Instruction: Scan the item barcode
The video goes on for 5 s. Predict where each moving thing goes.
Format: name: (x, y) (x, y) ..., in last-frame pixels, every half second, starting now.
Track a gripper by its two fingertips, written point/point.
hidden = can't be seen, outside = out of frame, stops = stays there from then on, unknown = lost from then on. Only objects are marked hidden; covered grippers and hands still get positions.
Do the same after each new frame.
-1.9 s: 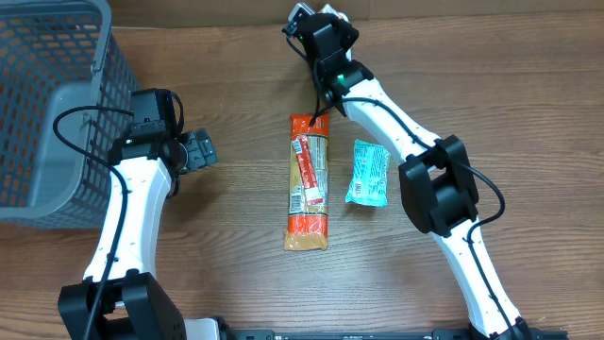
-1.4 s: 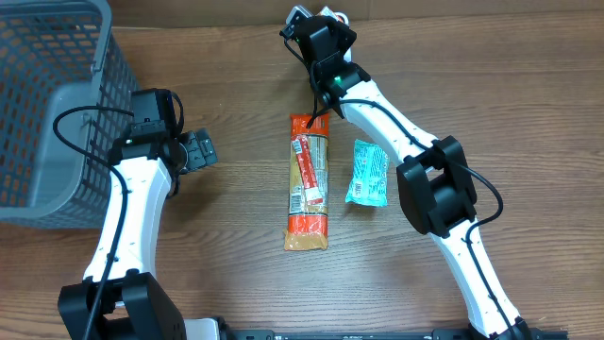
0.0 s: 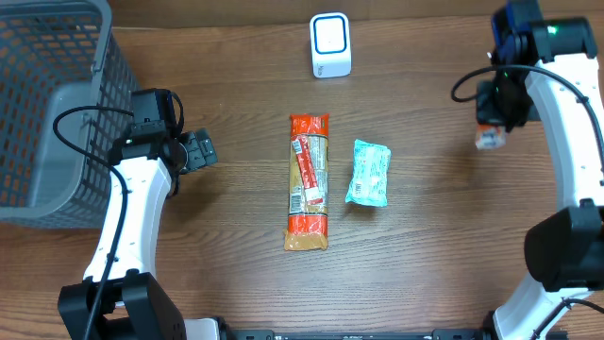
small orange packet: (490, 134) (491, 152) (493, 170) stops
robot's right gripper: (500, 124)/(500, 124) (500, 158)/(500, 158) (488, 163)/(506, 165) (440, 141)/(456, 146) (394, 146)/(416, 149) (382, 151)/(400, 155) (379, 152)/(395, 155) (377, 153)/(387, 155) (377, 155)/(381, 155) (375, 154)/(376, 154) (384, 158)/(384, 158)

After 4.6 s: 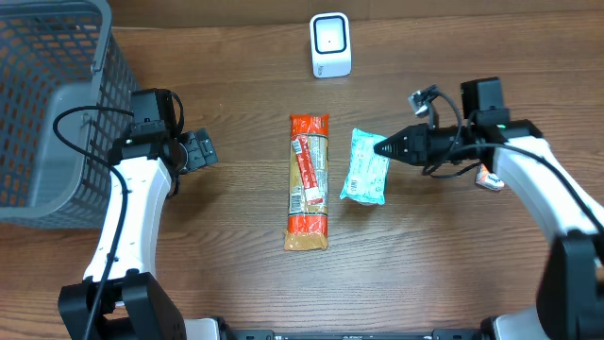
teal wipes packet: (366, 166) (372, 177) (374, 176) (371, 133) (358, 106) (342, 62) (315, 13) (331, 15) (327, 11) (327, 11) (333, 19)
robot's right gripper: (377, 151)/(378, 151) (384, 159)/(385, 159) (386, 158)/(387, 158) (392, 117)/(393, 117) (355, 88)/(356, 87) (318, 40)/(319, 39) (303, 5)/(304, 5) (319, 2)/(320, 1) (328, 9)/(329, 8) stops

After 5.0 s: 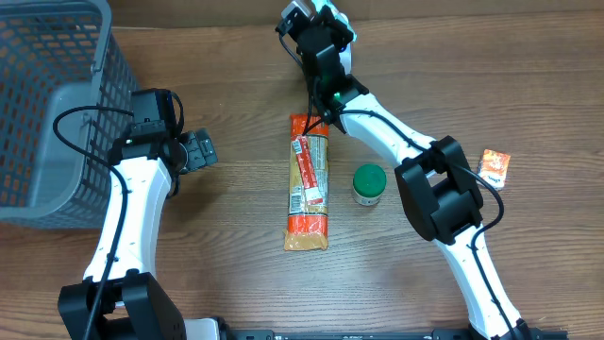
small orange packet: (493, 170) (493, 170) (493, 170) (493, 170) (493, 170) (493, 170) (493, 170) (507, 169) stops
teal wipes packet: (333, 19) (337, 20) (388, 67) (453, 135) (453, 166) (453, 173) (456, 176) (478, 178) stops
robot's right gripper: (328, 11)/(328, 11) (331, 10)/(332, 10) (396, 8)/(397, 8) (468, 119)/(469, 119) (456, 150)/(472, 152) (446, 149)/(454, 150) (426, 167)/(432, 168) (450, 179)/(459, 179) (412, 163)/(435, 164) (356, 163)/(389, 160) (349, 170)/(394, 169)

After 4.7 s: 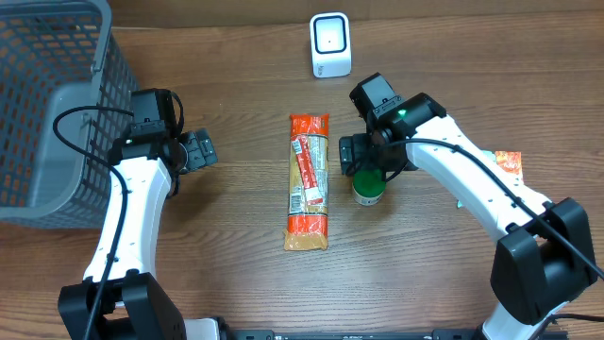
small jar with green lid: (369, 185) (369, 185) (371, 186) (371, 186) (369, 186) (370, 186) (380, 186) (385, 184) stops
robot's right gripper: (346, 165)/(391, 162) (353, 173)/(394, 174) (358, 177)/(393, 178) (358, 178)/(395, 179) (353, 182)/(391, 182) (355, 184)/(388, 182) (369, 181)/(402, 178) (371, 180)/(410, 176) (372, 184)/(406, 186) (370, 183)/(403, 179) (369, 182)/(410, 177)

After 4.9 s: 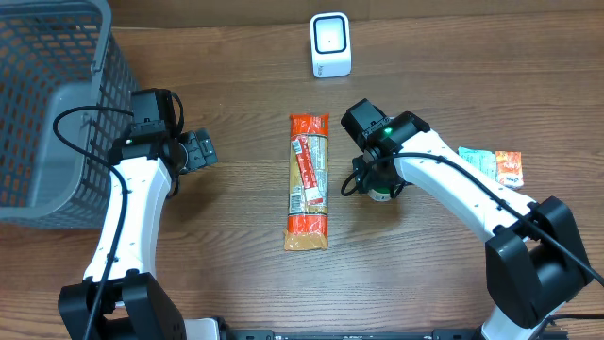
small jar with green lid: (382, 181) (382, 181) (381, 181) (386, 181) (392, 181) (394, 181) stops
robot's right gripper: (371, 182)/(408, 175) (365, 172)/(407, 183) (367, 175)/(403, 185) (379, 181)/(407, 179) (380, 182)/(417, 176) (379, 177)/(424, 177) (377, 180)/(420, 179) (377, 180)/(417, 180) (381, 183)/(413, 182) stops

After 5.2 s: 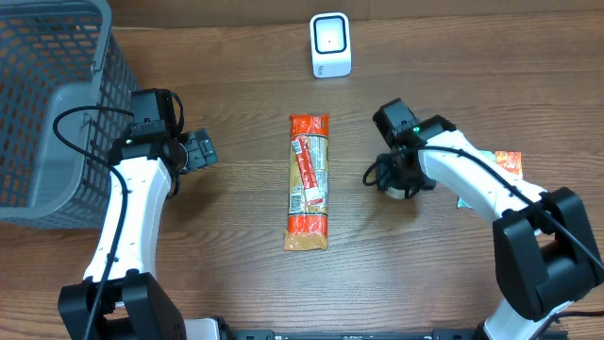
small jar with green lid: (397, 178) (389, 149) (383, 124) hidden (335, 34) (324, 10) (325, 10) (327, 11) (327, 13) (327, 13) hidden
robot's right gripper: (387, 184)/(414, 184) (374, 152)/(403, 149) (365, 128)/(395, 125) (335, 87)/(362, 82) (321, 36)/(348, 31) (313, 15)/(340, 11) (317, 14)/(342, 11) (320, 19)/(346, 16) (321, 15)/(346, 12) (323, 7)/(351, 3) (381, 70)/(412, 65)

